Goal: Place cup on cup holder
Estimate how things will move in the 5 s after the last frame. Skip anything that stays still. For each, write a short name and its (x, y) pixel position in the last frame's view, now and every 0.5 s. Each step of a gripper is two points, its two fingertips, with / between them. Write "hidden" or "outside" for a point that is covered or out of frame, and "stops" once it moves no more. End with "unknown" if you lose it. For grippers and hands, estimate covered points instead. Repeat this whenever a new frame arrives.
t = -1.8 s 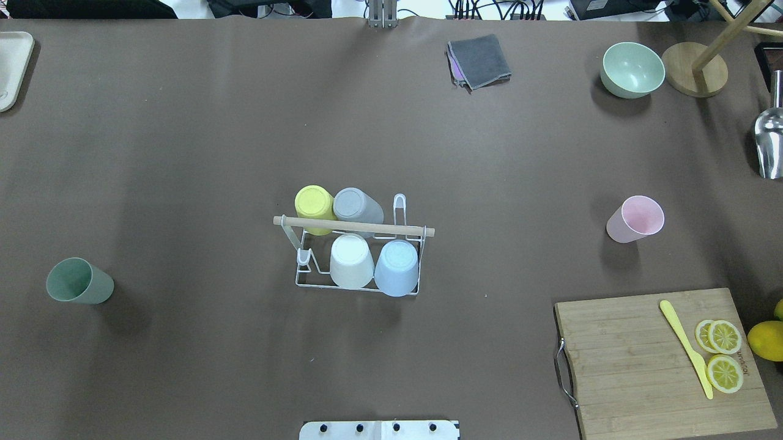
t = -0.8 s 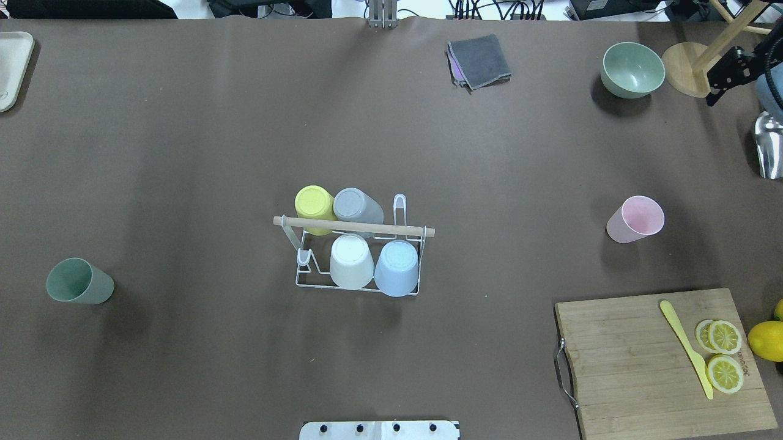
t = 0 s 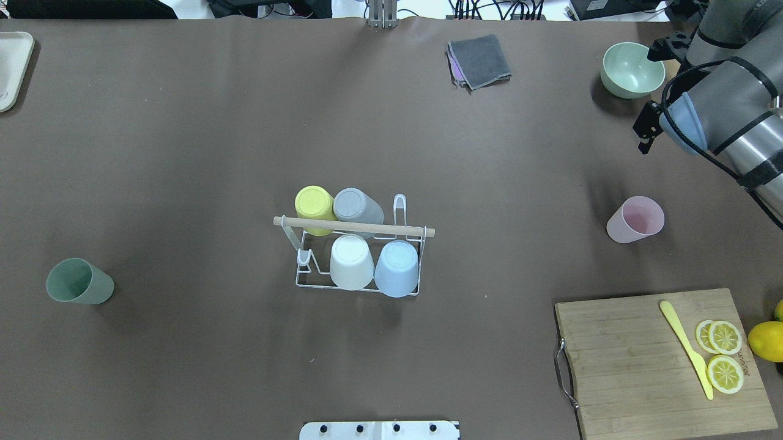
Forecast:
pink cup: (635, 219) (635, 219) (635, 219) (635, 219) (635, 219) (635, 219) (636, 219) (638, 209) (641, 195) (643, 178) (618, 155)
robot's left gripper: outside outside outside (13, 103)/(65, 106) (30, 151)/(79, 155) (49, 196)/(96, 198) (58, 223)/(104, 223) (59, 237)/(105, 237) (56, 252)/(102, 252) (51, 257)/(98, 256) (56, 264)/(102, 262)
robot's right gripper: (636, 155)/(679, 147) (612, 166)/(654, 159) (601, 182)/(642, 179) (601, 199)/(641, 196) (605, 212)/(645, 208) (608, 219)/(647, 216) (607, 222)/(645, 220) (606, 227)/(638, 225) (605, 221)/(636, 220) (615, 185)/(645, 184) (589, 159)/(610, 162)

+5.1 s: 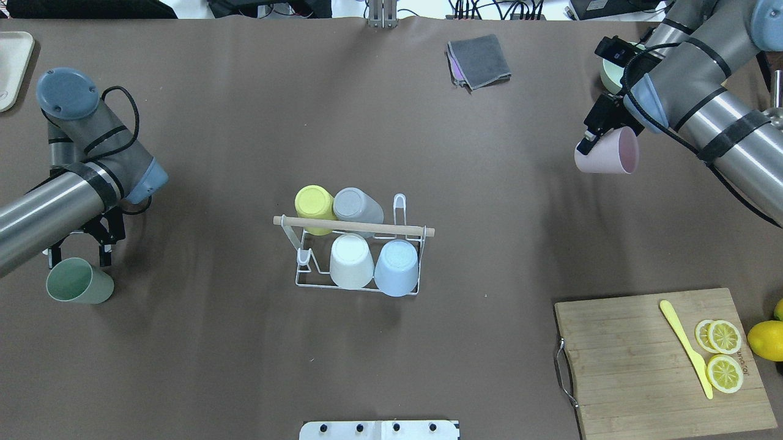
pink cup: (608, 150) (585, 130) (576, 115) (567, 104) (554, 97) (540, 91) (513, 110) (476, 138) (465, 143) (428, 164) (398, 186)
green cup: (80, 281) (72, 286) (68, 278) (66, 240) (82, 174) (97, 108) (109, 65) (110, 44) (103, 45) (98, 42) (117, 55)
robot's left gripper: (56, 266)/(103, 264) (52, 279)/(96, 276) (55, 282)/(90, 280) (46, 238)/(79, 234) (53, 170)/(81, 165) (76, 103)/(99, 101) (97, 56)/(116, 54) (95, 41)/(113, 42) (69, 44)/(85, 49) (67, 31)/(76, 32) (106, 65)/(108, 66)
robot's right gripper: (580, 153)/(598, 157) (561, 127)/(569, 133) (559, 108)/(554, 113) (559, 92)/(542, 86) (559, 82)/(541, 59) (542, 97)/(528, 63) (516, 121)/(502, 84) (476, 155)/(461, 117) (450, 164)/(436, 124) (417, 182)/(402, 143) (397, 207)/(382, 168)

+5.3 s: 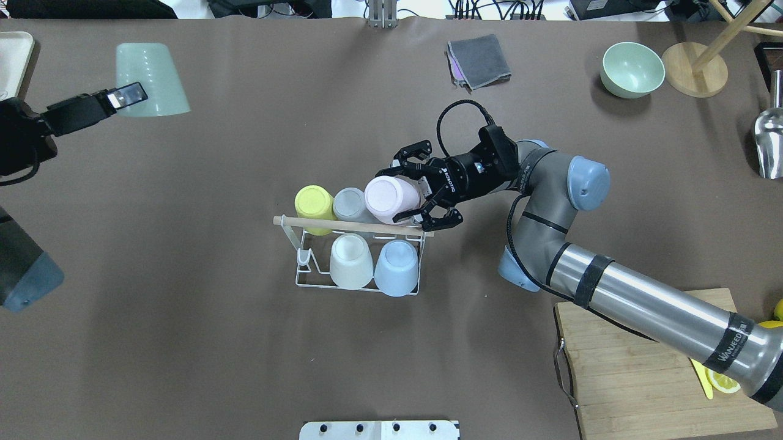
pink cup: (393, 199) (397, 204) (400, 204) (401, 208) stops
green cup: (152, 81) (235, 135) (261, 170) (269, 196) (278, 221) (287, 240) (289, 238) (288, 230) (290, 233) (293, 233) (298, 250)
robot's left gripper: (144, 89)/(146, 93) (224, 138)/(234, 149) (250, 174)/(264, 192) (257, 198)/(271, 220) (267, 223)/(281, 247) (275, 238)/(290, 262) (276, 234)/(292, 257) (272, 225)/(288, 248) (274, 227)/(291, 249) stops
robot's right gripper: (394, 219)/(379, 180) (399, 225)/(384, 187) (404, 223)/(388, 180) (414, 215)/(396, 162) (445, 185)/(427, 133) (467, 149)/(446, 107) (484, 125)/(469, 104) (502, 117)/(497, 114) (516, 122)/(528, 145) (532, 155)/(561, 185) (579, 196)/(621, 209)

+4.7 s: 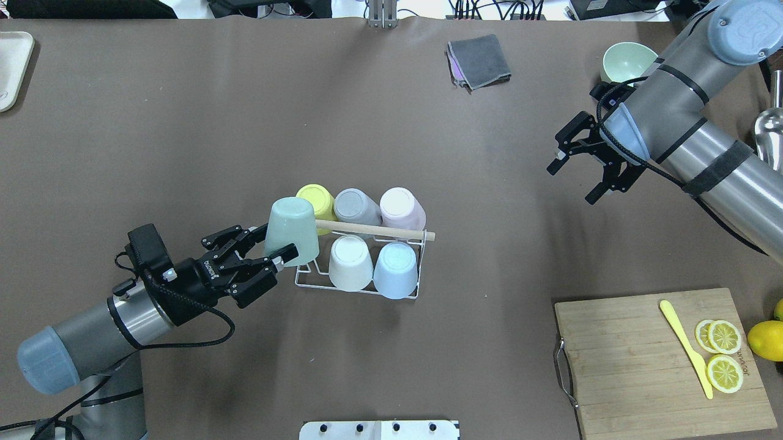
green cup: (292, 232) (302, 263) stops
robot's left gripper: (278, 226)/(296, 248) (270, 224)/(293, 253) (258, 214)/(283, 244) (196, 158)/(228, 180) (120, 113)/(157, 131) (32, 97)/(76, 113) outside outside outside outside outside
robot's right gripper: (549, 176)/(584, 201) (599, 198)/(642, 203) (626, 200)/(664, 193) (656, 200)/(689, 188) (697, 194)/(730, 182) (730, 193)/(769, 189) (753, 191)/outside (774, 183)/outside outside stops

